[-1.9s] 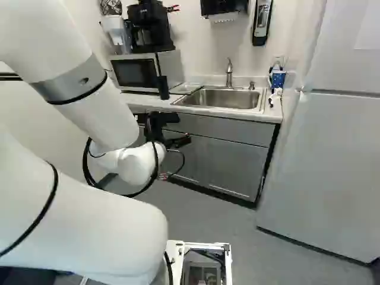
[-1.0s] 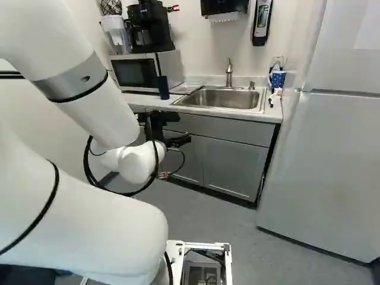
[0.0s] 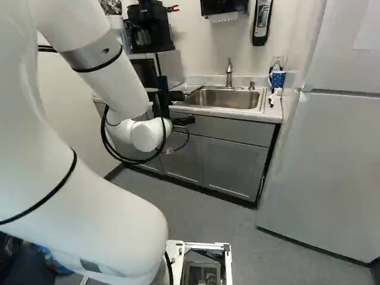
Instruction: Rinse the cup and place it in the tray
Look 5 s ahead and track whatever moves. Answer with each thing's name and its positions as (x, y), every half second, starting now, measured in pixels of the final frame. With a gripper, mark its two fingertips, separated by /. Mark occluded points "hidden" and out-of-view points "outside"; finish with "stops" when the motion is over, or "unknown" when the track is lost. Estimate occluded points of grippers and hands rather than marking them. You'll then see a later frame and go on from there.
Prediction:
black robot gripper: (165, 118)/(192, 117) (168, 112)/(194, 111) (171, 106)/(195, 106) (172, 100)/(197, 100) (171, 95)/(197, 95) (171, 90)/(197, 90) (170, 84)/(196, 85) (169, 79)/(196, 80) (169, 75)/(196, 76) (168, 71)/(196, 72) (168, 66)/(195, 68)

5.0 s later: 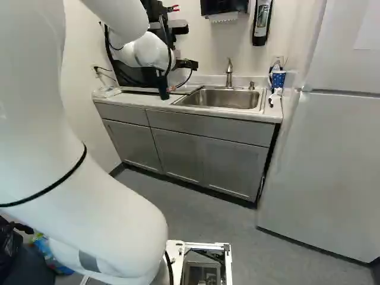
black robot gripper: (168, 66)/(195, 68) (167, 63)/(195, 64) (166, 59)/(195, 60) (164, 55)/(194, 56) (163, 49)/(194, 48) stops

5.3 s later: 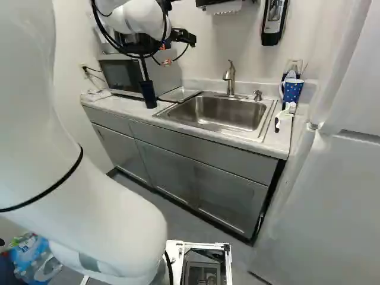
black robot gripper: (163, 47)/(194, 46) (163, 47)/(194, 46) (163, 47)/(195, 46) (167, 48)/(198, 46) (176, 52)/(205, 50) (182, 56)/(210, 55) (187, 60)/(215, 59) (192, 64)/(219, 64) (197, 65)/(223, 66) (199, 64)/(225, 64) (201, 63)/(226, 62)

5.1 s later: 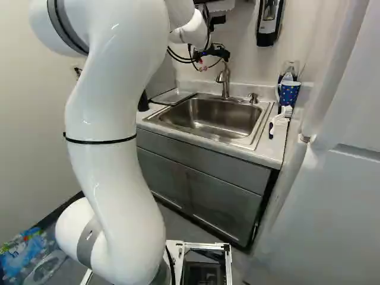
black robot gripper: (201, 62)/(226, 62) (197, 63)/(223, 62) (193, 64)/(220, 63) (193, 65)/(220, 65) (194, 67)/(220, 66) (197, 69)/(222, 68) (198, 68)/(223, 67) (198, 64)/(223, 64) (201, 64)/(225, 62) (200, 64)/(224, 63) (193, 65)/(218, 64)

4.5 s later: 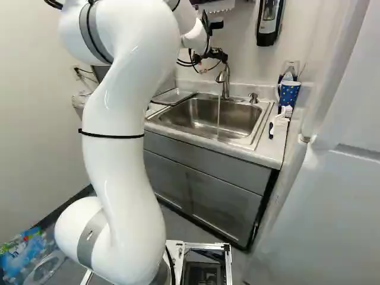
black robot gripper: (200, 64)/(224, 63) (193, 65)/(218, 64) (185, 66)/(211, 65) (181, 73)/(208, 73) (178, 81)/(205, 81) (174, 88)/(202, 89) (180, 90)/(209, 92) (186, 93)/(216, 95) (189, 95)/(220, 97) (178, 95)/(209, 96) (168, 96)/(198, 96)

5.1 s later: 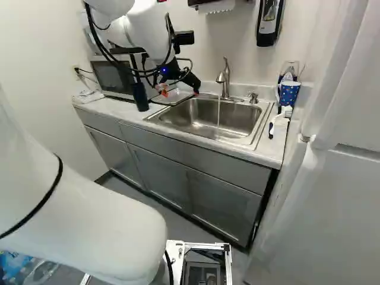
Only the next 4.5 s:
black robot gripper: (166, 96)/(196, 96) (155, 96)/(186, 95) (144, 98)/(175, 95) (135, 98)/(165, 95) (127, 99)/(157, 95) (122, 99)/(152, 95) (122, 100)/(151, 95) (125, 99)/(151, 95) (126, 100)/(151, 95) (128, 99)/(152, 95)

